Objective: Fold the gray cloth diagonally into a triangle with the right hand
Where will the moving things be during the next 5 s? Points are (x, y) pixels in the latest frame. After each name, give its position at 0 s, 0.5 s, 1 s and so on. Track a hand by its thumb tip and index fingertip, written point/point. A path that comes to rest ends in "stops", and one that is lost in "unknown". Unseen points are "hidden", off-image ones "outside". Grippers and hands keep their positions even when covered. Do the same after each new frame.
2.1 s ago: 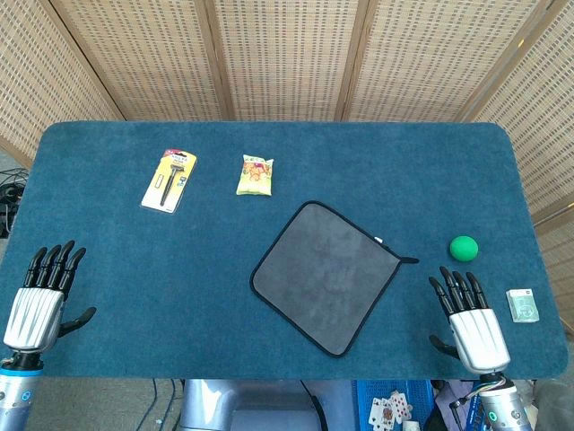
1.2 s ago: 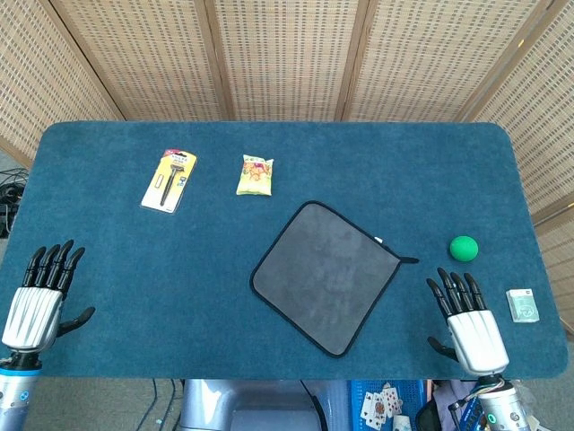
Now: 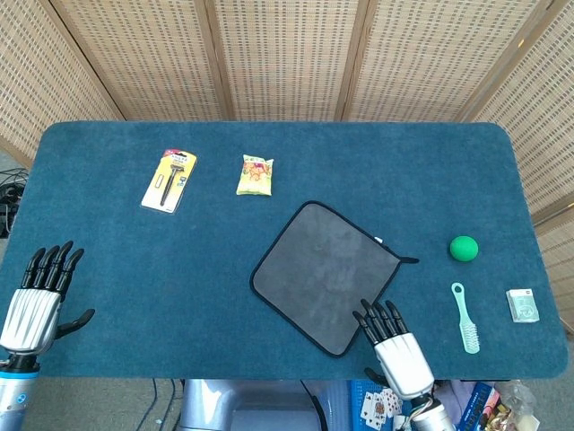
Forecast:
right robot hand: (366, 370)/(354, 312) (342, 367)/(334, 320) (336, 366)/(330, 325) (336, 364)/(331, 324) (334, 361)/(330, 321) (333, 354)/(329, 319) (335, 349)/(331, 323) (336, 350)/(335, 334) (336, 348)/(338, 340) (335, 347)/(339, 341) (335, 343)/(338, 337)

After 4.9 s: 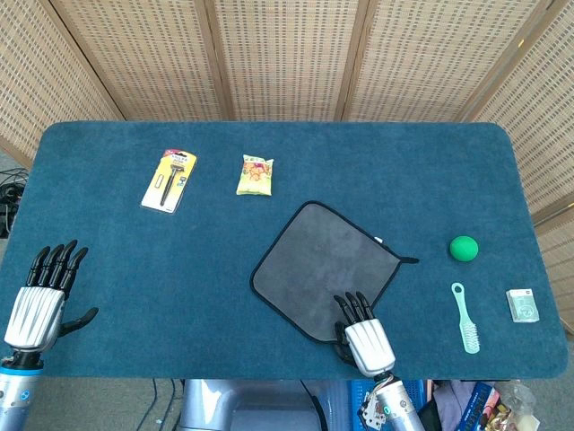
gray cloth with green underside: (326, 276) (325, 275) (324, 272) (323, 267) (321, 262) (320, 257) (319, 254) (319, 252) stops
left robot hand: (98, 309)/(87, 249) (97, 308)/(85, 248) (94, 306)/(83, 246) (93, 304)/(81, 243) (91, 301)/(79, 240) (91, 299)/(77, 238) (91, 296)/(77, 235) stops
right robot hand: (335, 344)/(339, 339) (331, 338)/(335, 333) (325, 312)/(328, 307) (316, 286)/(321, 281) (307, 265)/(309, 260) (300, 247)/(302, 242) (301, 233)/(303, 227) (302, 224)/(305, 220) (304, 221)/(307, 216) (302, 219)/(304, 214) (303, 216)/(306, 211)

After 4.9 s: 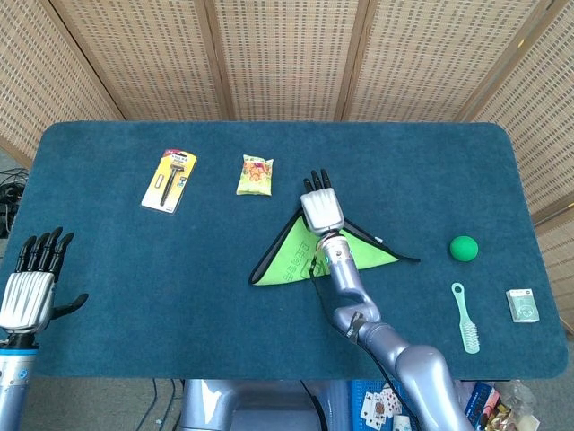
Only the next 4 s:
left robot hand: (87, 295)/(73, 233) (89, 295)/(74, 233) (89, 295)/(75, 234) (89, 295)/(75, 234) (89, 295)/(76, 234) (90, 295)/(77, 234) (91, 296)/(79, 235) (94, 298)/(82, 237) (98, 303)/(88, 241)
right robot hand: (303, 216)/(306, 212) (305, 213)/(308, 208) (308, 212)/(310, 207) (309, 211)/(311, 206) (310, 211)/(312, 205) (312, 211)/(313, 204) (315, 216)/(309, 176) (324, 217)/(316, 169) (368, 257)/(365, 203)

